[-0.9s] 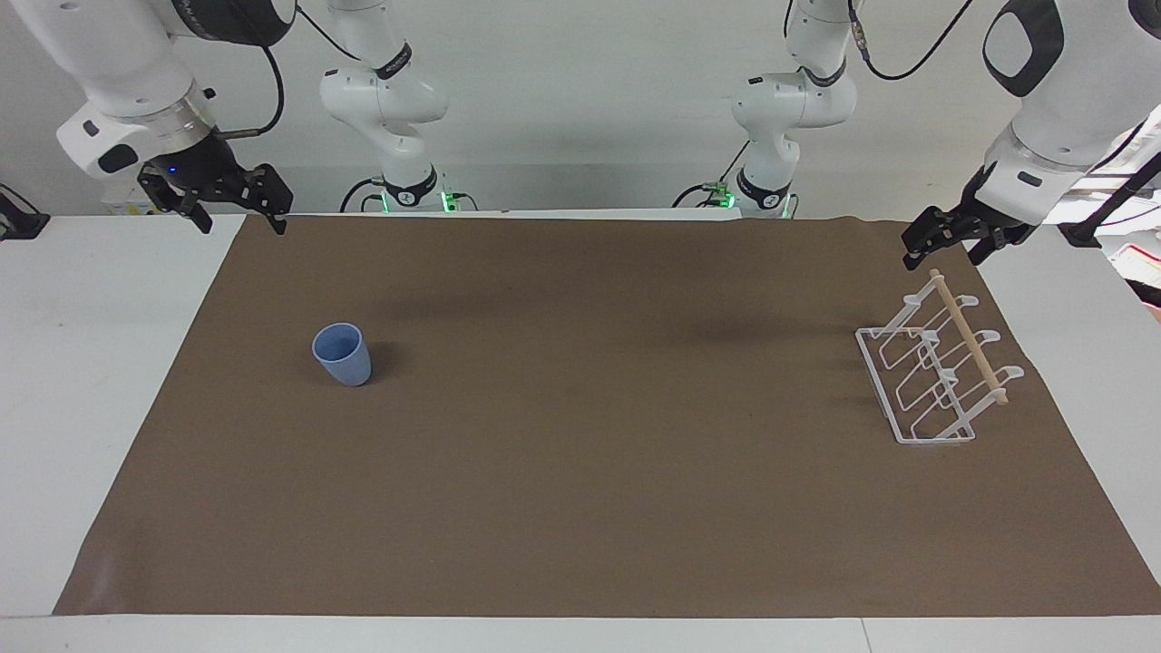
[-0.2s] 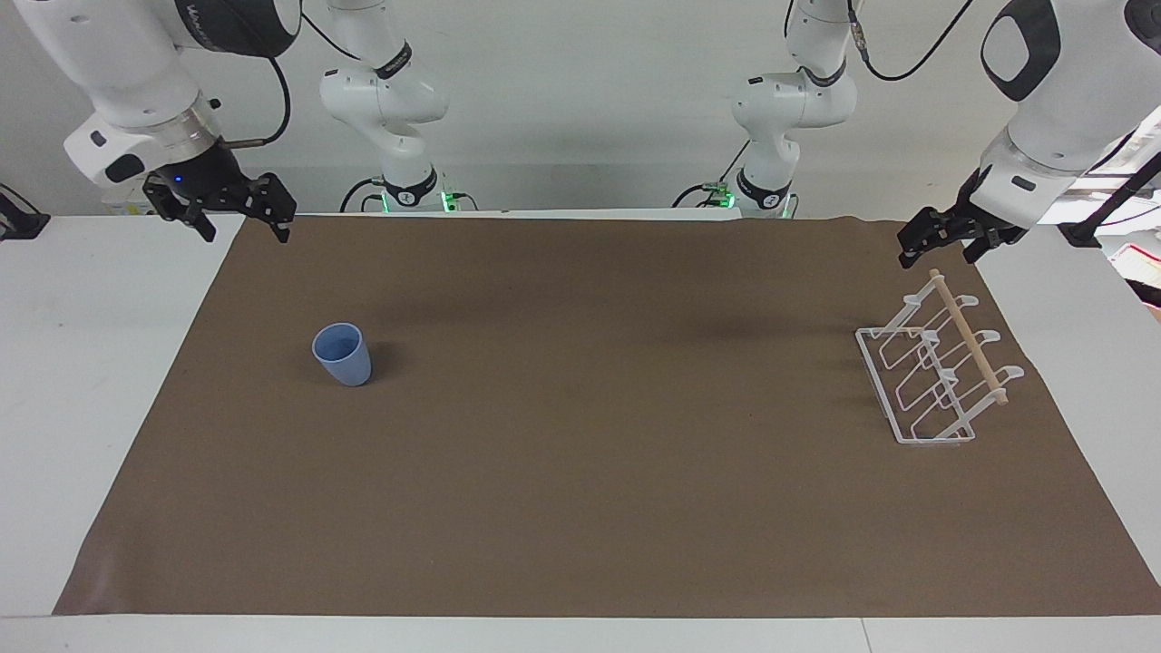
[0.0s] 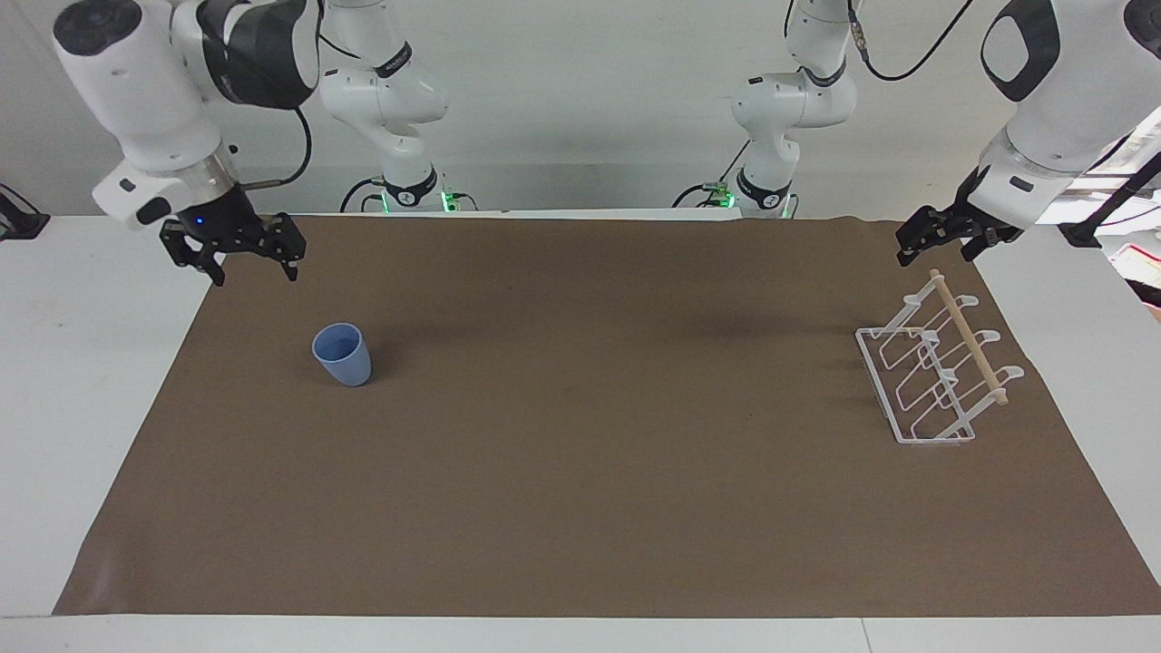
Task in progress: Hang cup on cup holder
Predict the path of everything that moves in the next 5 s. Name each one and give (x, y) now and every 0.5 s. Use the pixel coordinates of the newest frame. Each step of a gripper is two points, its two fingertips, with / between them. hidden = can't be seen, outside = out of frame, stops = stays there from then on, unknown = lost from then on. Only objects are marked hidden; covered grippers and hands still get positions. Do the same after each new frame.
blue plastic cup: (343, 354) (343, 354) (343, 354) (358, 348) (428, 330) (578, 296) (660, 268) (694, 258) (703, 256) (717, 260) (805, 277)
robot's left gripper: (906, 260)/(965, 254) (903, 255)/(961, 250) (901, 255)/(959, 249) (900, 257)/(957, 247) (874, 274)/(908, 245) (778, 265)/(789, 223) (754, 281)/(740, 231) (714, 291)/(706, 241) (701, 292)/(696, 246) (711, 293)/(709, 257) (816, 298)/(819, 260)
robot's right gripper: (223, 275)/(291, 271) (276, 349)/(330, 336) (295, 360)/(338, 348) (321, 362)/(323, 361) (403, 340)/(406, 339) (568, 303)/(570, 302) (641, 273)/(643, 272) (675, 264)/(677, 263) (680, 262)/(682, 261) (658, 275)/(682, 267) (487, 332)/(527, 324)

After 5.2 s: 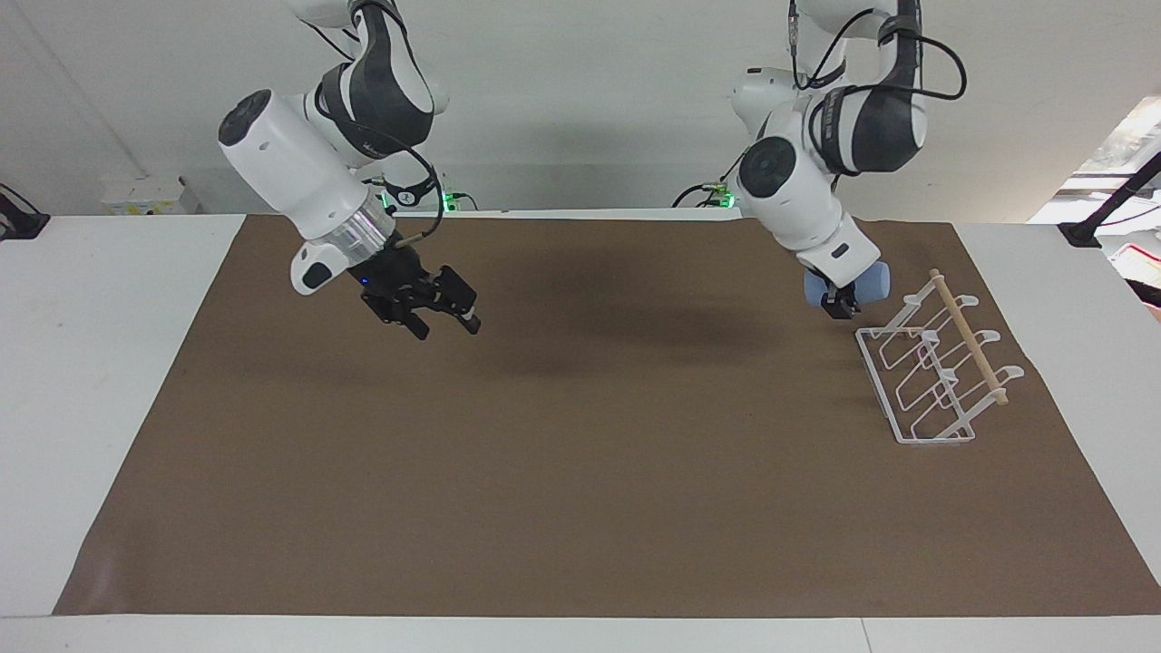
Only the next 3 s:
blue plastic cup: (847, 285) (935, 339) (971, 343) (961, 348) (938, 385) (927, 392) (929, 391)
robot's left gripper: (858, 310)/(862, 270) (959, 366)/(949, 321) (1006, 364)/(986, 321) (990, 369)/(972, 328) (986, 377)/(963, 327) (1000, 366)/(970, 314) (1052, 298)/(1034, 240)
robot's right gripper: (427, 335)/(474, 329) (270, 248)/(337, 251) (228, 211)/(297, 216) stops

